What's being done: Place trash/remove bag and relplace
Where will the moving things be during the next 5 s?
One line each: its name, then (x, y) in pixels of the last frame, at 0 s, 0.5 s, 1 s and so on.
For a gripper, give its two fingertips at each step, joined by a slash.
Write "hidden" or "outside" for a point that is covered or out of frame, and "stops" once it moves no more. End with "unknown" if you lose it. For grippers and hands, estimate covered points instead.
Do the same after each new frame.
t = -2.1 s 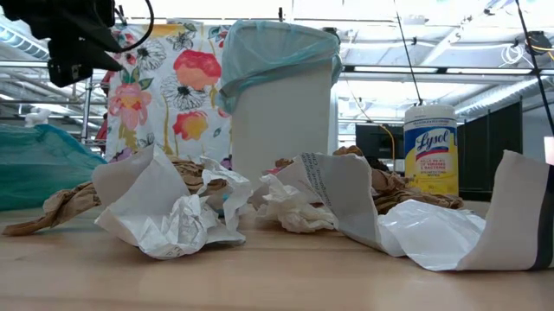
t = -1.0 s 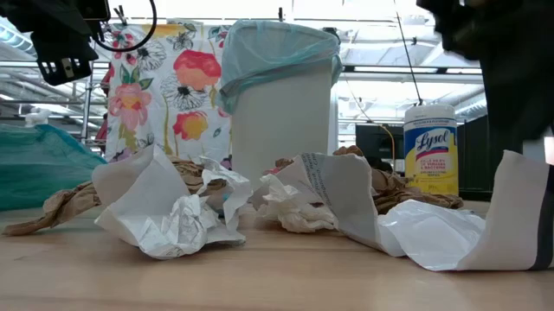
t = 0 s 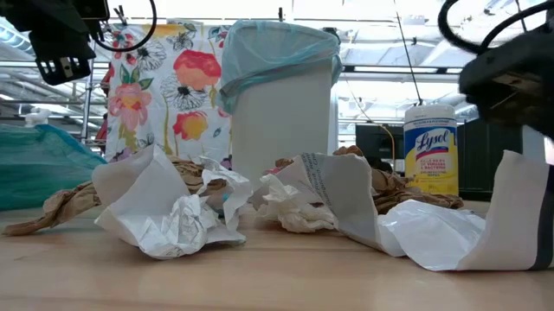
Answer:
pink and blue wrapper: hidden (540, 45) (390, 10) hidden hidden hidden hidden hidden hidden hidden hidden
robot's left gripper: (91, 58)/(85, 37) (90, 58)/(84, 36) (100, 62)/(96, 42) (119, 69)/(118, 53) (127, 71)/(128, 56) (127, 71)/(128, 55) (116, 67)/(116, 50) (105, 65)/(102, 46) (98, 61)/(95, 41) stops
robot's right gripper: outside (539, 32)/(539, 32) (383, 2)/(383, 2) (302, 1)/(302, 1) (290, 31)/(293, 35) outside outside (260, 34)/(268, 48) (222, 109)/(232, 121) (275, 125)/(286, 136) (318, 133)/(342, 149)

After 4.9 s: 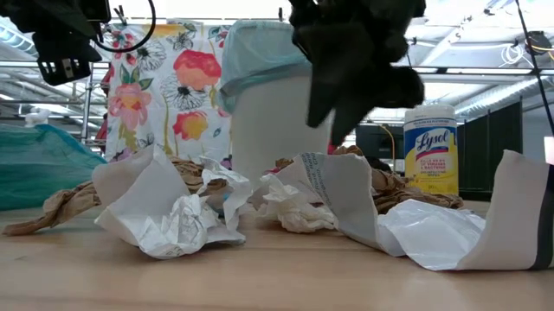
crumpled brown paper: (368, 183) (370, 184) (370, 185) (373, 186) (386, 190) (398, 192) (398, 192) (396, 168) (390, 109) (385, 50) (346, 1)
robot's left gripper: (98, 61)/(94, 41) (98, 61)/(94, 41) (99, 61)/(93, 41) (98, 61)/(93, 41) (104, 63)/(101, 44) (118, 63)/(118, 44) (124, 61)/(124, 42) (127, 59)/(127, 40) stops
robot's right gripper: (313, 124)/(334, 140) (326, 160)/(342, 168) (337, 164)/(337, 164) (317, 156)/(336, 165) (327, 164)/(339, 169) (361, 116)/(361, 116) (405, 106)/(408, 110) (402, 170)/(391, 169) (405, 182)/(404, 182) (409, 45)/(409, 45) outside

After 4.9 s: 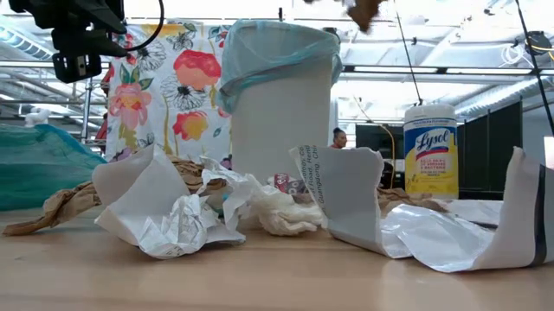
crumpled brown paper: (351, 0) (312, 9) (292, 14) hidden hidden hidden hidden hidden hidden hidden hidden
long twisted brown paper: (119, 195) (119, 195) (119, 195) (119, 195) (119, 195) (119, 195) (119, 195) (123, 187) (135, 154) (180, 32) hidden
robot's left gripper: (126, 57)/(126, 37) (133, 60)/(133, 41) (144, 67)/(146, 50) (172, 50)/(172, 37) (172, 52)/(173, 38) (153, 70)/(153, 50) (136, 118)/(125, 101) (143, 201)/(125, 202) (132, 149)/(132, 149) (178, 28)/(178, 28) outside
robot's right gripper: outside outside (282, 26)/(284, 29) (290, 13)/(296, 28) (362, 23)/(370, 36) outside/(437, 14) (503, 76)/(509, 93) outside outside outside (507, 83)/(515, 106)

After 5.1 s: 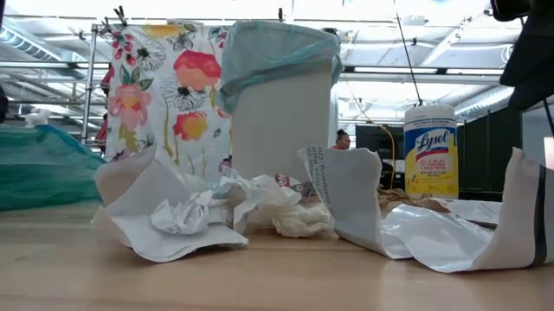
teal wrapper: (221, 199) (221, 199) (221, 199) (221, 199) (221, 199) (221, 199) (221, 199) (221, 198) (211, 147) (188, 36) hidden
robot's left gripper: outside (260, 23)/(260, 23) (264, 32)/(268, 26) outside outside (196, 46)/(205, 32) (212, 144)/(221, 135) (214, 213)/(226, 209) (219, 176)/(219, 175) (191, 7)/(191, 7) outside
robot's right gripper: (505, 84)/(513, 106) (458, 101)/(471, 117) (435, 108)/(450, 122) (437, 109)/(452, 123) (452, 114)/(465, 128) (467, 117)/(478, 131) (465, 115)/(476, 130) (462, 111)/(474, 127) (462, 109)/(473, 126) (461, 111)/(471, 126) (448, 114)/(460, 129)

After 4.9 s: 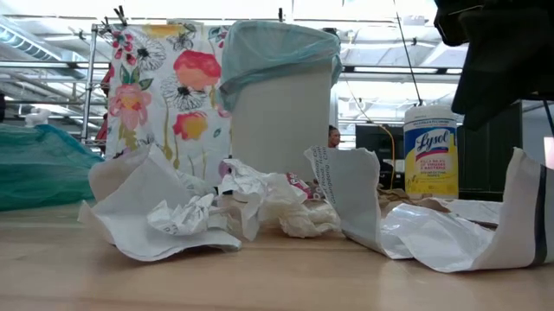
brown paper wad: (393, 206) (393, 206) (393, 206) (393, 206) (393, 206) (381, 203) (394, 164) (430, 69) (390, 26) (305, 22) hidden
robot's left gripper: outside (243, 19)/(243, 19) (257, 37)/(259, 31) (220, 17)/(219, 6) (142, 54)/(147, 43) (101, 92)/(111, 82) (128, 86)/(136, 76) (142, 102)/(149, 93) (151, 99)/(158, 89) stops
robot's right gripper: (454, 113)/(465, 128) (408, 119)/(424, 132) (390, 123)/(409, 136) (366, 121)/(379, 133) (356, 148)/(368, 157) (331, 200)/(343, 205) (369, 162)/(369, 163) (437, 80)/(437, 80) outside (304, 13)/(304, 13) (275, 42)/(282, 48)

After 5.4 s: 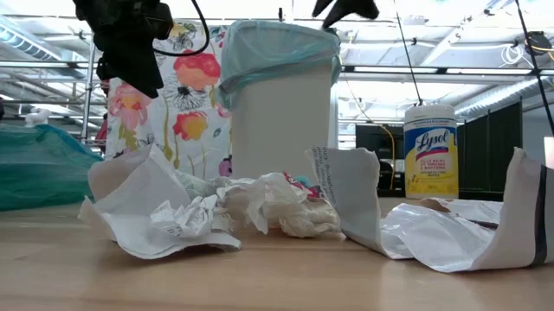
white paper scrap: (467, 212) (467, 212) (467, 212) (467, 212) (464, 214) (456, 212) (452, 213) (452, 213) (441, 193) (427, 169) (415, 149)
robot's left gripper: (155, 97)/(161, 88) (161, 94)/(166, 85) (161, 94)/(166, 85) (161, 93)/(166, 84) (166, 88)/(172, 77) (169, 87)/(175, 75) (173, 84)/(179, 72) stops
robot's right gripper: (313, 17)/(322, 27) outside (456, 55)/(469, 66) (499, 171)/(507, 178) (506, 215)/(514, 220) (492, 210)/(492, 210) (472, 151)/(472, 151) (464, 135)/(459, 147) (439, 192)/(421, 186) (419, 247)/(415, 239) (400, 124)/(400, 124)

